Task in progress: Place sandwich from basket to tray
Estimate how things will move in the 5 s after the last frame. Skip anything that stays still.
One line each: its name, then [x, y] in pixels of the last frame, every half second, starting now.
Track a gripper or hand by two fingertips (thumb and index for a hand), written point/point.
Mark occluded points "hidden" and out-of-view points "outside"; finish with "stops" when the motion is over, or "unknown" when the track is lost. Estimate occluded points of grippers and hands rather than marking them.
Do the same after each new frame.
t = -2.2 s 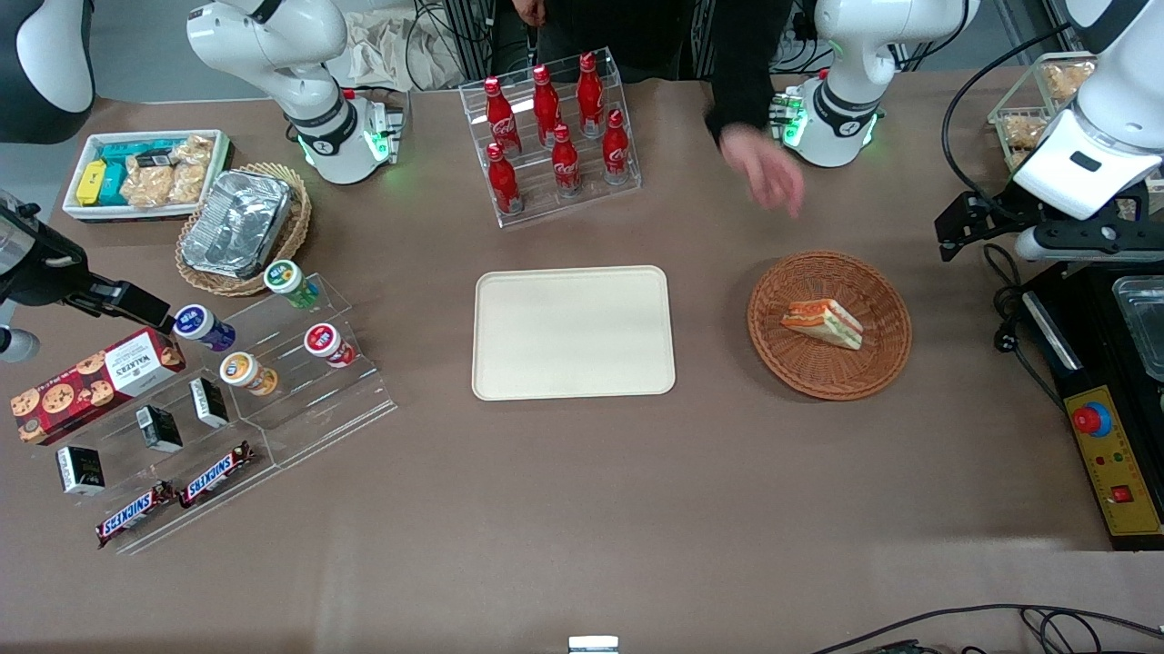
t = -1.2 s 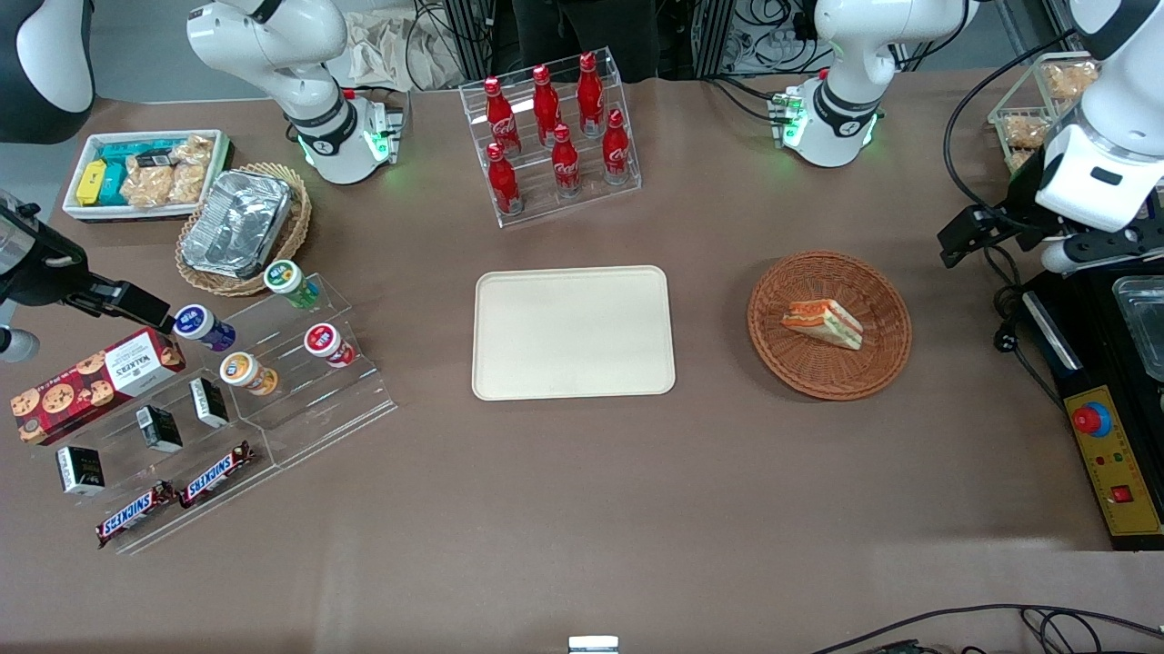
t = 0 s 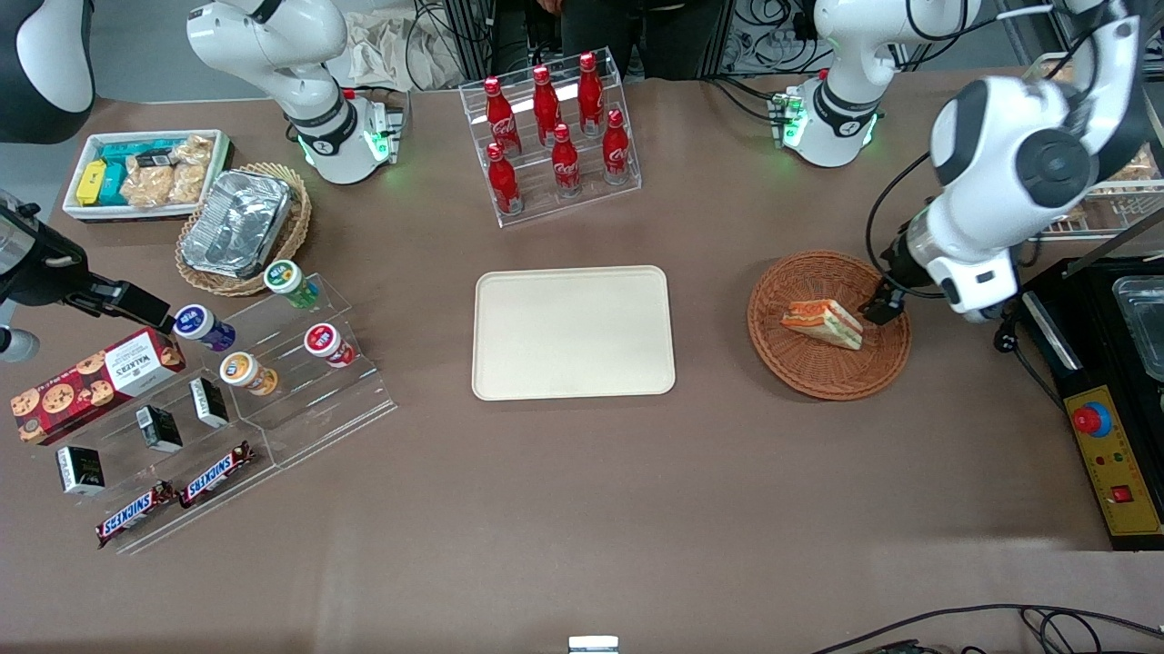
gripper: [868, 312]/[887, 262] [846, 312]/[859, 268] [838, 322]/[847, 280] [831, 330]/[839, 288] [826, 333]/[835, 291] [837, 323]/[849, 276] [854, 328]/[865, 277] [826, 349]/[840, 300] [822, 350]/[837, 304] [821, 345]/[833, 300] [818, 336]/[826, 307]

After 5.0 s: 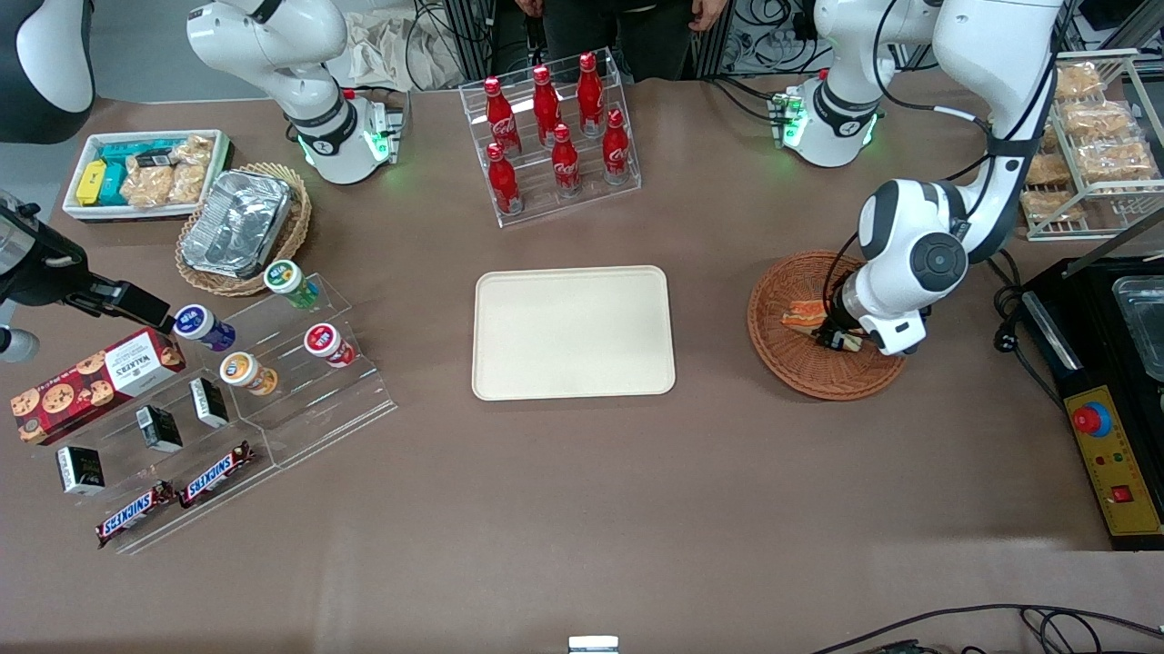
wrapped triangular sandwich: [824, 323] [806, 325] [789, 326] [770, 327] [709, 329] [647, 330] [641, 333] [642, 336] [641, 330] stops
human hand on the right: [693, 16]/[693, 29] [685, 15]/[685, 27] [677, 14]/[677, 24] [669, 13]/[669, 22] [655, 9]/[656, 17] [640, 6]/[643, 13] outside outside outside [692, 9]/[693, 22] [637, 13]/[637, 25]
human hand on the left: [540, 5]/[535, 16] [534, 5]/[529, 16] [528, 5]/[522, 15] [522, 5]/[516, 15] outside outside outside [589, 4]/[584, 13] [572, 12]/[566, 24] [555, 22]/[547, 36] outside
gripper: [818, 334]/[826, 309] [826, 331]/[832, 317] [819, 322]/[826, 314] [753, 298]/[765, 295] [673, 284]/[685, 284] [633, 299]/[643, 299] [633, 311]/[644, 311] [617, 313]/[660, 311] [684, 316]/[740, 303] [798, 320]/[862, 312] [883, 292]/[950, 289]

